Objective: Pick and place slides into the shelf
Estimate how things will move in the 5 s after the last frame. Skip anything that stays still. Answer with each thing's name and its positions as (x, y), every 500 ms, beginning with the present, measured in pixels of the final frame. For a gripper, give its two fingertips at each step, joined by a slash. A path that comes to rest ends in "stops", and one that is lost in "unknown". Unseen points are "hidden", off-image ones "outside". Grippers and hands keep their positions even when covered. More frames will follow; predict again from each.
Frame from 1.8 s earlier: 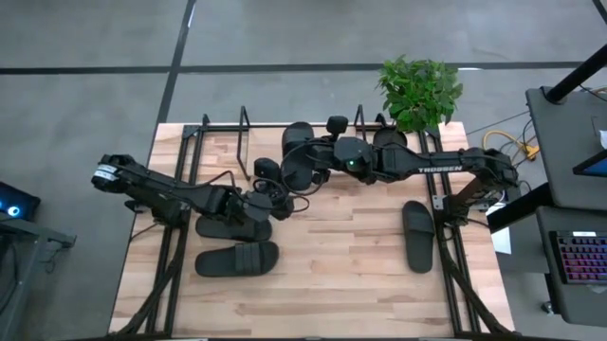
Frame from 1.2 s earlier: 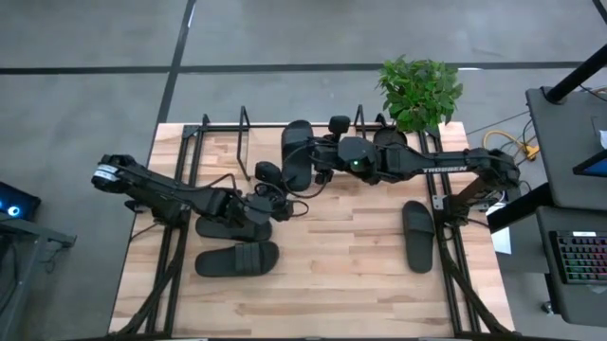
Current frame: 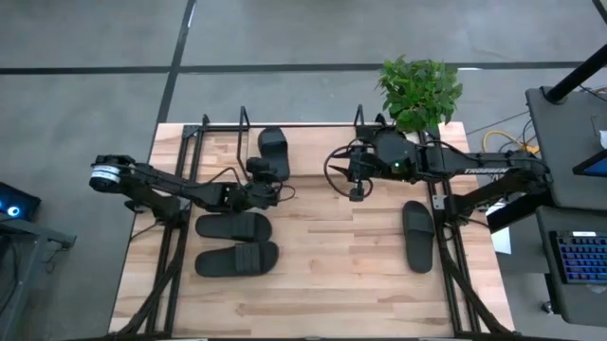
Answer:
robot's left gripper: (277, 170)/(277, 172) (273, 165)/(273, 167) (273, 164)/(273, 169) (276, 168)/(276, 173) (278, 169)/(280, 183) (279, 173)/(281, 187) (275, 155)/(282, 169) (271, 148)/(276, 161) (264, 142)/(270, 154) (262, 139)/(267, 151) (262, 140)/(264, 147)

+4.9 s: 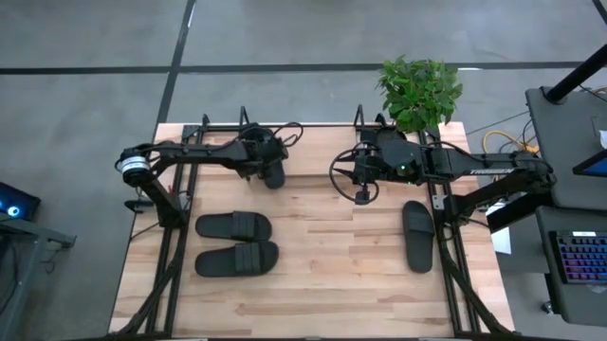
black slide sandal: (269, 158) (267, 156) (265, 154) (264, 150) (263, 146) (263, 141) stops
robot's left gripper: (261, 139)/(264, 148) (261, 145)/(262, 145) (260, 140)/(260, 140) (262, 133)/(262, 133) (258, 125)/(258, 125) (257, 126)/(257, 126) (256, 125)/(257, 127) (257, 124)/(259, 131) (259, 126)/(261, 135) (261, 129)/(263, 137) (267, 132)/(270, 141)

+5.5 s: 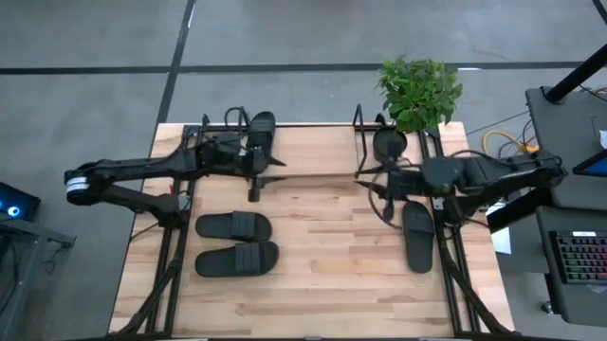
robot's right gripper: (355, 180)/(356, 174) (377, 196)/(378, 190) (389, 209)/(390, 202) (401, 227)/(402, 214) (409, 239)/(410, 227) (415, 238)/(417, 227) (416, 231)/(417, 227) (413, 237)/(414, 231) (411, 238)/(411, 228) (417, 238)/(417, 229) (416, 234)/(417, 225)

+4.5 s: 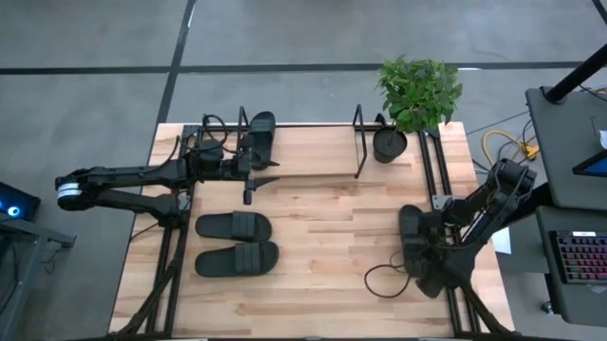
black slide sandal: (415, 241) (415, 241) (415, 241) (415, 240) (415, 240) (407, 239) (394, 235) (377, 215) (369, 198) (366, 195) (365, 195)
robot's left gripper: (279, 164)/(279, 176) (279, 164)/(279, 176) (279, 164)/(279, 176) (279, 164)/(279, 176) (279, 164)/(279, 176) (279, 164)/(279, 176) (279, 160)/(280, 172) (296, 166)/(296, 180) (317, 183)/(316, 199) (344, 204)/(342, 217) (360, 206)/(357, 218)
robot's right gripper: (417, 238)/(417, 229) (416, 234)/(417, 225) (414, 235)/(415, 226) (414, 235)/(415, 227) (415, 231)/(415, 231) (408, 229)/(408, 229) (394, 222)/(394, 222) (378, 201)/(378, 201) (373, 184)/(373, 184) (370, 179)/(370, 179) (369, 180)/(369, 180)

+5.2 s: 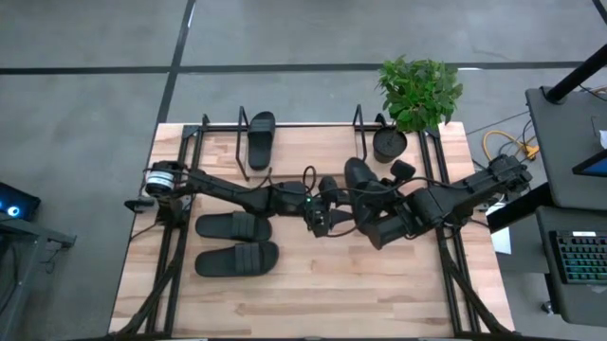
black slide sandal: (364, 195) (360, 196) (358, 196) (358, 196) (358, 196) (348, 190) (335, 182) (333, 182) (335, 185) (338, 190) (340, 191)
robot's left gripper: (360, 203)/(357, 216) (361, 204)/(357, 216) (361, 204)/(358, 216) (361, 206)/(358, 215) (359, 210)/(359, 212) (355, 202)/(355, 205) (339, 191)/(338, 194) (336, 190)/(336, 193) (338, 194)/(338, 197) (339, 199)/(339, 202) (339, 203)/(339, 206)
robot's right gripper: (368, 180)/(368, 180) (367, 180)/(367, 180) (361, 182)/(361, 182) (361, 182)/(361, 182) (358, 183)/(358, 183) (359, 187)/(362, 180) (368, 220)/(370, 210) (360, 224)/(362, 207) (356, 216)/(358, 199) (353, 216)/(354, 201) (350, 212)/(351, 200)

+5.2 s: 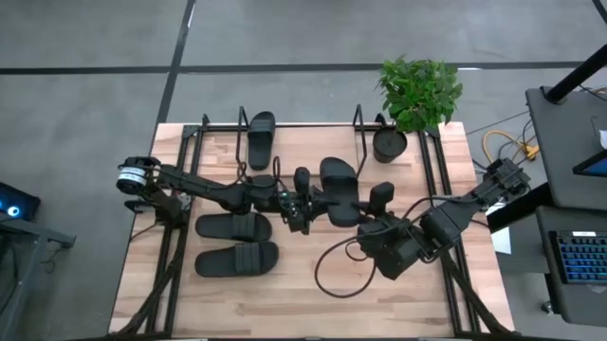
black slide sandal: (340, 191) (341, 187) (344, 174) (337, 174) (332, 166) (329, 161) (327, 160) (325, 158) (323, 156) (320, 154) (316, 152)
robot's left gripper: (339, 203)/(339, 206) (337, 195)/(337, 204) (320, 200)/(319, 212) (324, 198)/(323, 208) (327, 193)/(327, 204) (323, 178)/(324, 189) (323, 176)/(324, 187) (320, 172)/(321, 182) (319, 171)/(320, 182) (317, 171)/(318, 174) (314, 172)/(314, 173)
robot's right gripper: (351, 210)/(351, 203) (351, 202)/(351, 200) (352, 190)/(353, 188) (345, 188)/(345, 186) (338, 185)/(338, 183) (334, 180)/(334, 178) (331, 175)/(331, 173) (328, 175)/(328, 173) (327, 173)/(327, 171) (326, 171)/(326, 169) (331, 171)/(334, 161)

